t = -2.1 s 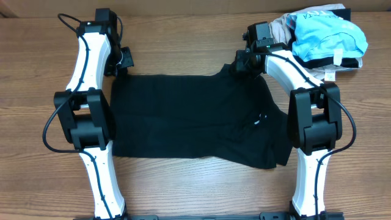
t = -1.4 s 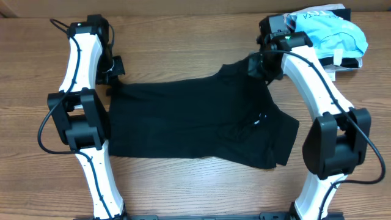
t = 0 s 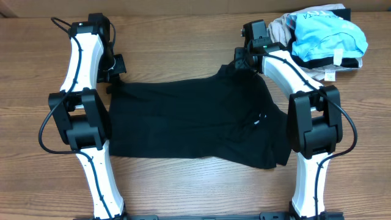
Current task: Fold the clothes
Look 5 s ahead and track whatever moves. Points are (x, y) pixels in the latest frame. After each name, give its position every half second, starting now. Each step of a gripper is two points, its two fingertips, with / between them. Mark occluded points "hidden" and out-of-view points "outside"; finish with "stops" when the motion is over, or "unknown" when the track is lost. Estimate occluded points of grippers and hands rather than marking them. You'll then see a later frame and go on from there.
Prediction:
black T-shirt: (201, 119) (201, 119) (199, 120) (199, 125) (199, 129) stops
robot's left gripper: (114, 81)/(114, 81) (113, 80)/(113, 80) (108, 71)/(108, 71) (107, 82)/(107, 82) (107, 105)/(108, 105) (106, 107)/(114, 106) (102, 106)/(118, 105) (79, 74)/(103, 70) (87, 82)/(113, 79) (92, 101)/(121, 97) (94, 117)/(119, 112)
robot's right gripper: (239, 61)/(249, 61) (246, 68)/(246, 68) (258, 63)/(258, 63) (266, 91)/(267, 91) (269, 122)/(269, 122) (267, 130)/(272, 131) (261, 126)/(276, 128) (265, 98)/(289, 99) (263, 96)/(292, 96) (260, 99)/(289, 99) (257, 99)/(286, 99)

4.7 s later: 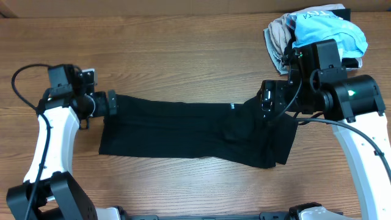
black T-shirt: (199, 130) (199, 130) (199, 130) (195, 129) (187, 128) (185, 127) (198, 128) (203, 128) stops
robot's left gripper: (86, 109)/(115, 103) (98, 121)/(122, 116) (101, 126)/(122, 121) (114, 126)/(115, 125) (100, 113)/(100, 113) (107, 104)/(107, 104) (154, 106)/(154, 106) (163, 105)/(180, 110) (152, 108)/(166, 112) (157, 124)/(170, 127) (162, 131)/(162, 131)
robot's right gripper: (259, 99)/(288, 99) (257, 99)/(286, 99) (257, 99)/(286, 99) (257, 98)/(286, 98) (252, 95)/(280, 95) stops

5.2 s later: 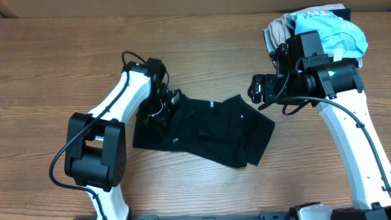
black T-shirt: (203, 128) (204, 128) (204, 128) (204, 128) (204, 128) (204, 128) (204, 128) (204, 128) (200, 128) (218, 129) (222, 124)
robot's left gripper: (164, 128)/(164, 128) (187, 140)/(189, 141) (185, 136)/(194, 141) (182, 131)/(192, 136) (182, 131)/(192, 136) (184, 121)/(196, 127) (177, 96)/(193, 103) (172, 94)/(188, 101) (171, 94)/(188, 101) (160, 90)/(177, 97) (135, 86)/(154, 89)
robot's right gripper: (250, 95)/(277, 96) (250, 96)/(277, 96) (250, 96)/(278, 96) (250, 95)/(278, 96) (250, 95)/(278, 95) (251, 94)/(281, 97) (244, 120)/(271, 127) (246, 132)/(270, 144) (250, 134)/(252, 136) (278, 136)/(278, 136) (278, 113)/(278, 113)

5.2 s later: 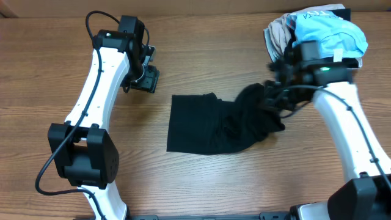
black T-shirt: (222, 122) (206, 123) (196, 125) (195, 125) (198, 124) (202, 122) (209, 118) stops
robot's left gripper: (133, 85)/(152, 88) (133, 81)/(153, 84) (124, 78)/(144, 81) (124, 78)/(144, 80) (123, 78)/(145, 80) (123, 78)/(145, 80) (122, 73)/(144, 75) (84, 77)/(113, 71) (80, 79)/(110, 71) stops
robot's right gripper: (252, 105)/(253, 105) (186, 111)/(189, 110) (151, 127)/(162, 123) (182, 115)/(209, 113) (204, 135)/(231, 138) (228, 106)/(254, 108) (232, 88)/(260, 87) (175, 111)/(203, 102) (173, 123)/(200, 116) (172, 126)/(198, 118) (184, 125)/(200, 118)

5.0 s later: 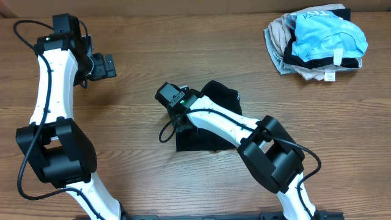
black T-shirt: (209, 118) (211, 117) (212, 116) (231, 114) (261, 111) (264, 111) (264, 111) (265, 111) (275, 99) (296, 72) (327, 58)
robot's right gripper: (184, 125)/(200, 118) (207, 118)/(233, 109) (185, 109)/(208, 108) (193, 117)/(219, 116) (236, 107)/(264, 108) (223, 98)/(248, 99) (226, 116)/(248, 115) (242, 117)/(243, 117) (268, 82)/(268, 82) (307, 43)/(308, 43) (346, 26)/(346, 26)

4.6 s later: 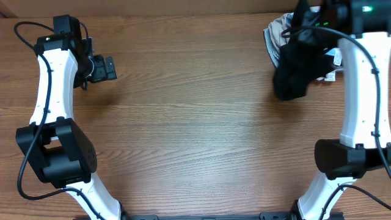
black T-shirt: (301, 66) (334, 56) (352, 46) (370, 36) (361, 31) (345, 29) (329, 26) (323, 28) stops
robot's left gripper: (83, 83)/(112, 76) (83, 83)/(112, 76) (82, 79)/(111, 72) (81, 77)/(111, 70) stops
robot's right gripper: (318, 37)/(318, 37) (349, 23)/(350, 23) outside outside (327, 7)/(328, 6) (281, 27)/(311, 18) outside (313, 21)/(342, 26) (305, 36)/(332, 42) (321, 6)/(355, 13) (295, 24)/(330, 25)

